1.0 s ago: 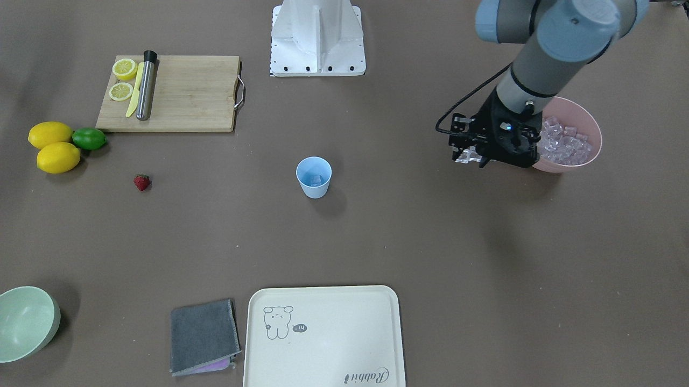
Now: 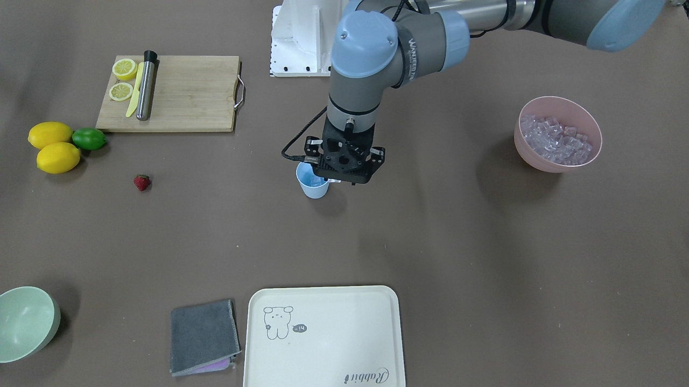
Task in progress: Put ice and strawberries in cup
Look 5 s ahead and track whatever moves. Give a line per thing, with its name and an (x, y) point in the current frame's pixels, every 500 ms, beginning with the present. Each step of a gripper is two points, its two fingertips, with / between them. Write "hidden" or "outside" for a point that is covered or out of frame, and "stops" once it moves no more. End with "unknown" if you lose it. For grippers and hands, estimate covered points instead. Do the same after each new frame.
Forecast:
clear ice cube: (333, 177) (321, 175) (313, 175) stops
robot's left gripper: (354, 182)/(330, 178) (333, 181)/(311, 178) (329, 176)/(308, 173) (328, 170)/(302, 167) (342, 162)/(310, 157) (417, 173)/(381, 166) (483, 178)/(443, 171) (493, 169)/(453, 162) stops
robot's right gripper: outside outside outside outside outside (19, 170)/outside (154, 181)/(113, 181) (160, 188)/(122, 189) (155, 188)/(123, 188) (156, 186)/(128, 186) (152, 185)/(138, 185)

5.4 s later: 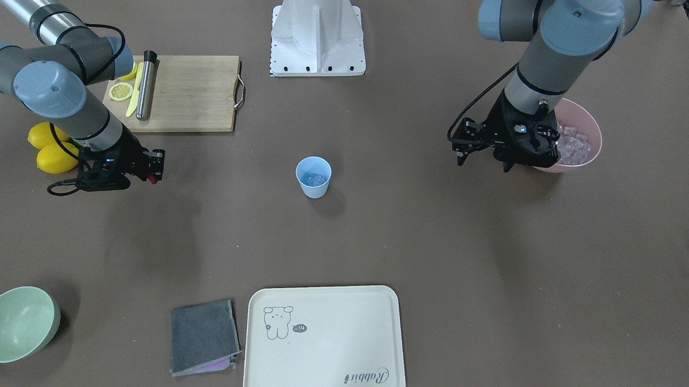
red strawberry: (153, 176) (211, 170) (270, 165) (314, 161) (314, 166) (315, 170) stops
robot's left gripper: (503, 170)/(461, 163) (545, 176)/(502, 169) (575, 179)/(530, 171) (577, 179)/(531, 171) (577, 178)/(530, 170) (590, 176)/(542, 169) outside/(644, 173) outside outside outside outside
robot's right gripper: (162, 179)/(149, 179) (224, 165)/(212, 167) (295, 159)/(282, 160) (322, 162)/(309, 163) (326, 164)/(303, 165) (311, 167)/(271, 168) (172, 186)/(126, 190) outside outside outside outside

